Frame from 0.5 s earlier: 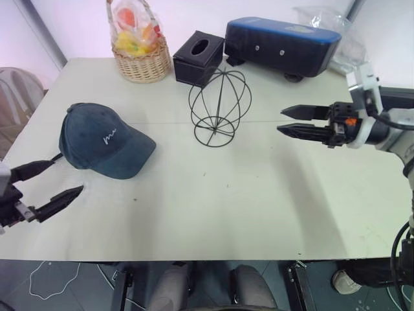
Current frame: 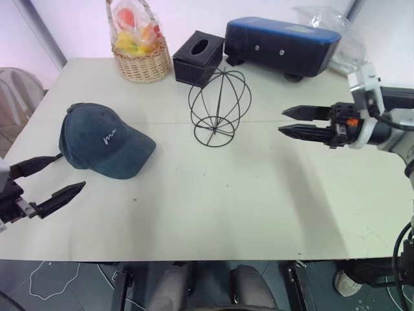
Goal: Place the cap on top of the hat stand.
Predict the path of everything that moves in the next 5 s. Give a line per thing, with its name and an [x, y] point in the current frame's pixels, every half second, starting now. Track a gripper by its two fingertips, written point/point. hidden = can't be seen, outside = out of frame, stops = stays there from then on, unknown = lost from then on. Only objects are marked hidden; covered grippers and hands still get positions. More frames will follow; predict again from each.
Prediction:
blue baseball cap: [105, 141] [105, 141] [105, 141] [107, 139] [111, 137] [109, 137] [115, 135] [115, 134] [115, 134] [113, 135] [110, 138]
left gripper: [58, 157]/[86, 182] [71, 158]/[101, 181] [84, 158]/[115, 180] [104, 156]/[129, 178] [127, 156]/[133, 175] [120, 152]/[134, 172] [125, 149]/[139, 168] [130, 147]/[143, 165] [134, 145]/[147, 162] [129, 146]/[142, 163] [123, 152]/[134, 165]
right gripper: [281, 113]/[278, 128] [279, 113]/[275, 129] [278, 114]/[272, 130] [265, 130]/[261, 144] [271, 135]/[269, 149] [268, 139]/[267, 154] stops

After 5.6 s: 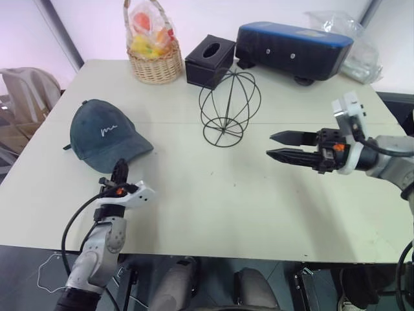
blue baseball cap: [108, 136] [102, 86] [168, 44] [214, 40] [232, 60] [230, 95] [228, 103] [228, 104] [228, 105] [226, 105] [217, 105]
left gripper: [122, 158]/[125, 162] [111, 115]/[115, 119] [162, 82]/[165, 89] [199, 80]/[201, 87] [215, 98]/[216, 104] [214, 130]/[214, 136] [212, 143]/[211, 149] [210, 141]/[215, 157] [198, 139]/[211, 163] [154, 128]/[176, 155] [136, 123]/[155, 150]
right gripper: [269, 137]/[266, 152] [267, 133]/[263, 148] [262, 128]/[258, 143] [269, 131]/[264, 146] [278, 130]/[273, 144] [278, 127]/[272, 141] [278, 126]/[272, 141] [278, 126]/[272, 141] [278, 126]/[272, 141] [282, 126]/[276, 141] [289, 122]/[283, 137]

